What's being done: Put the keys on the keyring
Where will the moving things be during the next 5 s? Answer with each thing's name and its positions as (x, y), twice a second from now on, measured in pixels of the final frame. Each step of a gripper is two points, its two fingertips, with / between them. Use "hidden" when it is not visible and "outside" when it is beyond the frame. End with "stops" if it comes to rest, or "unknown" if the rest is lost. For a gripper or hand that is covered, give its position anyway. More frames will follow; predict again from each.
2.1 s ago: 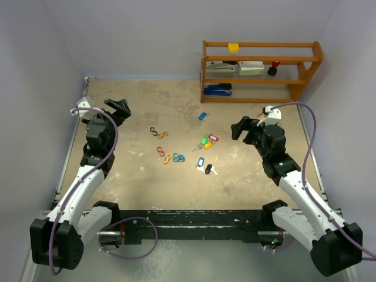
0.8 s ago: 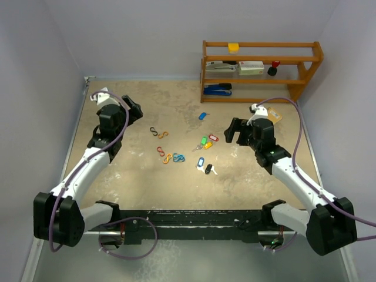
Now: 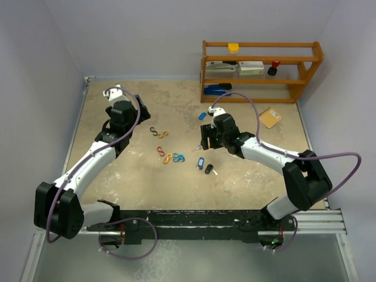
robot's left gripper: (128, 115)/(146, 108) (131, 129)/(147, 121) (143, 131)/(159, 123) (145, 133)/(160, 125) (148, 134)/(161, 127) (150, 133)/(159, 128) (150, 132)/(158, 128) (153, 131)/(154, 130) (151, 125)/(152, 124) (149, 112)/(150, 112) (150, 114)/(151, 113)
robot's right gripper: (202, 143)/(215, 140) (202, 142)/(215, 139) (204, 139)/(218, 135) (206, 139)/(221, 136) (206, 140)/(221, 136) (206, 140)/(221, 137) (206, 140)/(221, 137) (207, 142)/(222, 139) (210, 145)/(223, 142) (203, 161)/(213, 157) (204, 163)/(214, 159)

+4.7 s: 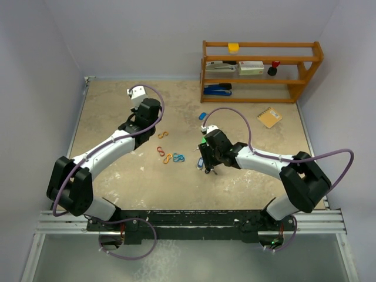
robot's left gripper: (150, 113)/(151, 113) (150, 114)/(151, 114) (150, 114)/(151, 114) (150, 116)/(151, 116) (150, 116)/(151, 116) (150, 117)/(151, 116) (150, 117)/(151, 117) (150, 118)/(151, 117) (151, 119)/(152, 118) (162, 117)/(163, 117) (171, 118)/(172, 118)
robot's right gripper: (204, 162)/(215, 158) (205, 167)/(215, 164) (205, 168)/(213, 167) (201, 166)/(208, 165) (203, 165)/(211, 163) (204, 164)/(210, 160) (203, 167)/(208, 163) (204, 165)/(205, 164) (204, 159)/(204, 159) (206, 155)/(206, 155) (206, 146)/(206, 146)

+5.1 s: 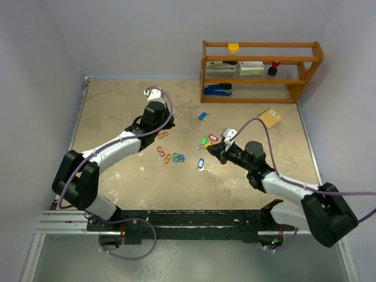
black S-shaped carabiner: (173, 117) (184, 121) (195, 131) (199, 137) (199, 136) (200, 137) (201, 138) (201, 139) stops
robot's left gripper: (172, 118)/(173, 118) (183, 121)/(184, 121) (197, 133)/(197, 133) (199, 136)/(200, 137) (198, 137)/(199, 137) (198, 137)/(199, 137) (200, 138)/(200, 138) stops
robot's right gripper: (206, 147)/(206, 147) (200, 147)/(200, 147) (200, 142)/(200, 142) (202, 142)/(202, 142) (202, 143)/(202, 143) (202, 143)/(202, 143) (202, 143)/(202, 143) (203, 142)/(203, 142) (203, 142)/(203, 142) stops

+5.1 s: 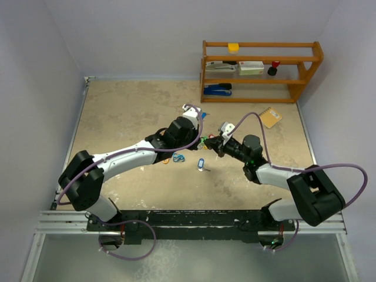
black S-shaped carabiner: (203, 140) (205, 139) (209, 135) (220, 126) (229, 127) hidden (237, 147) hidden hidden (237, 147) (237, 147)
robot's left gripper: (200, 140)/(201, 141) (195, 139)/(204, 143) (177, 128)/(195, 130) (158, 125)/(179, 123) stops
robot's right gripper: (205, 140)/(205, 140) (207, 137)/(207, 137) (210, 136)/(210, 136) (221, 123)/(221, 123) (234, 125)/(234, 125) (232, 130)/(242, 129) (216, 132)/(224, 133) (207, 143)/(215, 144) (200, 150)/(209, 149) (198, 161)/(206, 160) (192, 164)/(201, 161)

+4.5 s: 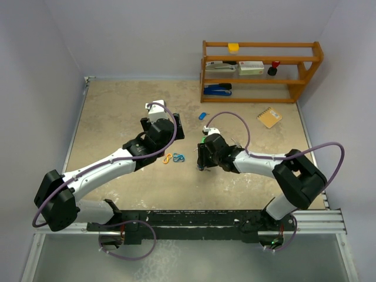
robot's right gripper: (198, 162)/(206, 160) (192, 164)/(201, 162) (193, 167)/(202, 164) (199, 166)/(203, 165) (202, 163)/(204, 162) (200, 167)/(207, 165) (199, 166)/(206, 164) (201, 167)/(206, 165) (202, 167)/(206, 166) (205, 165)/(205, 165) (206, 159)/(206, 159)

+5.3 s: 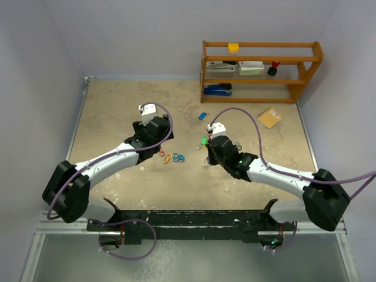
key with blue tag: (207, 160) (210, 154) (210, 151) (210, 152) (212, 153) (213, 153) (214, 153) (214, 153) (213, 153) (210, 154) (209, 152)
red S-shaped carabiner: (160, 151) (160, 151) hidden hidden hidden hidden hidden hidden hidden (194, 139) (202, 142)
robot's left gripper: (148, 133)/(167, 129) (148, 139)/(167, 136) (149, 147)/(166, 142) (152, 151)/(168, 144) (154, 153)/(169, 147) (157, 151)/(165, 148) (159, 151)/(164, 149) (163, 149)/(164, 149) (179, 137)/(180, 137) (196, 141)/(197, 141) (206, 146)/(207, 146)
robot's right gripper: (209, 153)/(209, 153) (211, 147)/(211, 147) (211, 147)/(211, 147) (211, 145)/(211, 145) (212, 146)/(212, 146) (214, 147)/(214, 147) (214, 148)/(214, 148) (216, 147)/(216, 147) (213, 148)/(213, 148) (209, 147)/(209, 147) (209, 146)/(209, 146)

